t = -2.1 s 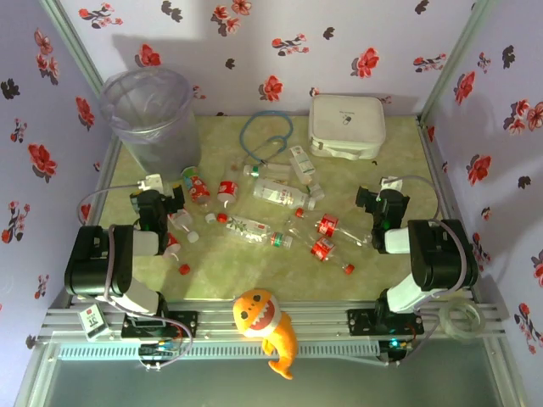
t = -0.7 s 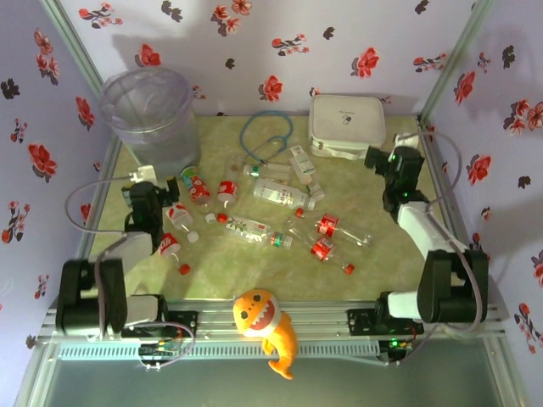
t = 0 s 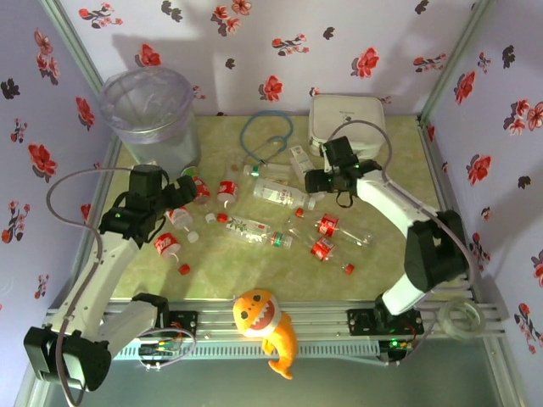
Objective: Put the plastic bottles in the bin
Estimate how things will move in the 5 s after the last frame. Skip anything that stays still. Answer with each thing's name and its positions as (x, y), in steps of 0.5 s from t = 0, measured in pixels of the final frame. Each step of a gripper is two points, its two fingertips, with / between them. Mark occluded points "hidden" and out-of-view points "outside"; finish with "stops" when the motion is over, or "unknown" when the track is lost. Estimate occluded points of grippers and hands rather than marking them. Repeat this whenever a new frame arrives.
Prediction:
clear square bottle with white label: (305, 172) (305, 172) (305, 171) (305, 168) (288, 162) (272, 156) (268, 146) (221, 118) (144, 78) (136, 84) (146, 101)
robot's left gripper: (159, 196)/(188, 184) (169, 195)/(196, 182) (172, 195)/(199, 181) (184, 187)/(207, 172) (244, 171)/(262, 158) (267, 168)/(283, 154) (273, 166)/(280, 159) (236, 112)/(244, 105) (146, 85)/(157, 78) (138, 100)/(151, 95) (150, 116)/(162, 113)
robot's right gripper: (312, 183)/(335, 182) (308, 181)/(325, 181) (305, 189)/(321, 189) (309, 185)/(320, 184) (303, 173)/(313, 173) (278, 180)/(286, 178) (274, 178)/(283, 176) (286, 178)/(305, 173) (308, 194)/(329, 193) (323, 200)/(345, 201) (338, 205)/(361, 208)

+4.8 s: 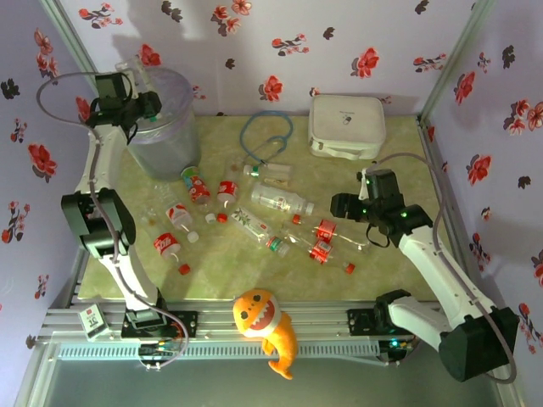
clear square bottle with white label: (143, 91) (151, 116) (150, 125) (150, 135) (149, 138) stops
cola bottle with red cap: (332, 232) (332, 232) (332, 232) (332, 232) (332, 229) (335, 213) (333, 190) (307, 165) (291, 157) (260, 127) (228, 96)
wide bottle with white label and white cap: (281, 200) (281, 199) (281, 199) (281, 199) (281, 198) (283, 192) (286, 188) (287, 198) stops
robot's left gripper: (142, 105)/(154, 101) (148, 120)/(171, 115) (145, 110)/(171, 105) (132, 85)/(160, 75) (170, 136)/(191, 123) (178, 145)/(197, 131) (212, 148)/(230, 137) (277, 169)/(289, 162) (296, 169)/(305, 162) (298, 166)/(304, 162) (277, 131)/(285, 128)
robot's right gripper: (336, 203)/(359, 206) (342, 207)/(366, 211) (350, 211)/(377, 211) (338, 229)/(359, 216) (335, 240)/(352, 228) (336, 241)/(348, 232) (335, 210)/(347, 204) (300, 185)/(307, 184) (288, 183)/(295, 183) (283, 185)/(290, 184) (298, 180)/(312, 178)

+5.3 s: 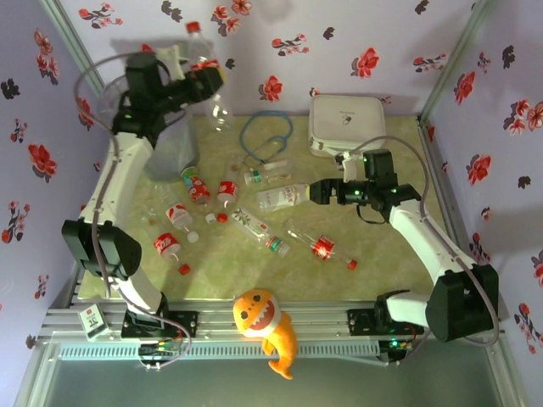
cola bottle with red cap: (210, 77) (185, 86) (161, 95) (155, 104) (161, 113) (161, 132) stops
cola bottle with red cap: (320, 245) (320, 245) (319, 246) (318, 247) (317, 248) (319, 247) (320, 246) (319, 247) (319, 247) (320, 243) (323, 224)
robot's left gripper: (215, 79)/(224, 75) (141, 72)/(154, 65) (149, 97)/(162, 91) (161, 117)/(172, 111) (164, 119)/(181, 112) (163, 119)/(185, 111) (159, 113)/(182, 105) (142, 88)/(169, 81) (151, 126)/(176, 117) (169, 157)/(190, 145) (174, 159)/(194, 145)
robot's right gripper: (308, 191)/(325, 190) (312, 196)/(332, 196) (314, 201)/(334, 201) (314, 202)/(334, 203) (314, 204)/(335, 205) (314, 204)/(335, 205) (328, 204)/(353, 203) (324, 235)/(349, 227) (312, 247)/(331, 237) (314, 253)/(327, 245) (320, 241)/(331, 235)

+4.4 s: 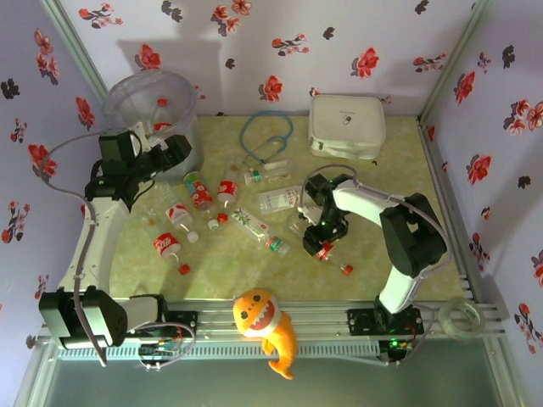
cola bottle with red cap: (319, 247) (322, 227) (326, 208) (305, 198) (278, 190) (273, 187) (253, 174) (201, 146) (150, 118) (124, 105) (137, 114)
robot's left gripper: (167, 156)/(188, 143) (174, 157)/(193, 144) (199, 166)/(217, 155) (250, 174)/(265, 168) (270, 173)/(281, 171) (273, 173)/(281, 172) (274, 158)/(281, 156) (189, 69)/(198, 68) (114, 76)/(124, 71) (99, 83)/(110, 78) (127, 104)/(139, 101)
robot's right gripper: (312, 254)/(327, 245) (319, 245)/(330, 238) (327, 222)/(338, 217) (287, 189)/(295, 188) (269, 196)/(274, 195) (266, 197)/(271, 196) (275, 193)/(286, 189) (305, 202)/(323, 199) (310, 200)/(332, 199) stops

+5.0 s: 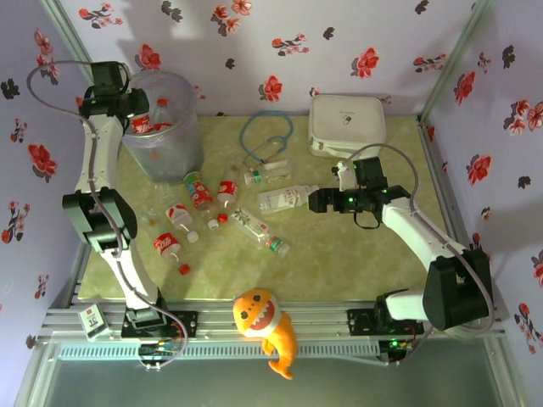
cola bottle with red cap: (137, 114) (139, 128) (142, 141) (143, 145) stops
clear tea bottle with floral label and green neck band: (258, 231) (258, 231) (258, 231) (258, 231) (258, 231) (258, 231) (256, 231) (256, 225) (267, 200) (284, 176) (282, 168)
robot's left gripper: (128, 104)/(139, 101) (134, 110)/(145, 107) (128, 116)/(154, 111) (130, 112)/(159, 107) (147, 111)/(181, 107) (181, 176)/(208, 167) (185, 179)/(212, 169) (188, 179)/(214, 169) (201, 172)/(225, 161) (244, 167)/(260, 154) (272, 173)/(287, 160)
robot's right gripper: (310, 202)/(332, 202) (311, 202)/(333, 202) (311, 202)/(333, 201) (314, 202)/(336, 201) (302, 208)/(324, 199) (278, 247)/(294, 233) (275, 249)/(288, 238) (275, 247)/(286, 238) (285, 225)/(294, 218) (295, 206)/(305, 202) (290, 200)/(301, 196)

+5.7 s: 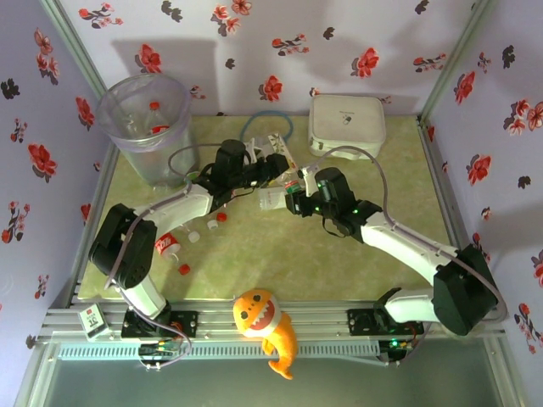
clear tea bottle with floral label and green neck band: (282, 166) (243, 126) (207, 95) (184, 102) (160, 109) (154, 121) (157, 132) (158, 141) stops
robot's left gripper: (282, 172)/(291, 164) (274, 155)/(283, 148) (186, 86)/(198, 80) (127, 86)/(141, 78) (134, 110)/(148, 102) (148, 125)/(160, 119) (148, 137)/(173, 125) (143, 129)/(170, 117) (127, 126)/(158, 113) (146, 156)/(175, 142) (166, 163)/(191, 148)
robot's right gripper: (288, 197)/(298, 193) (287, 198)/(313, 187) (307, 197)/(334, 190) (311, 198)/(340, 193) (314, 200)/(343, 195) (314, 201)/(343, 196) (315, 202)/(343, 196) (317, 199)/(343, 185) (312, 194)/(323, 172) (297, 200)/(302, 178) (296, 213)/(301, 195)

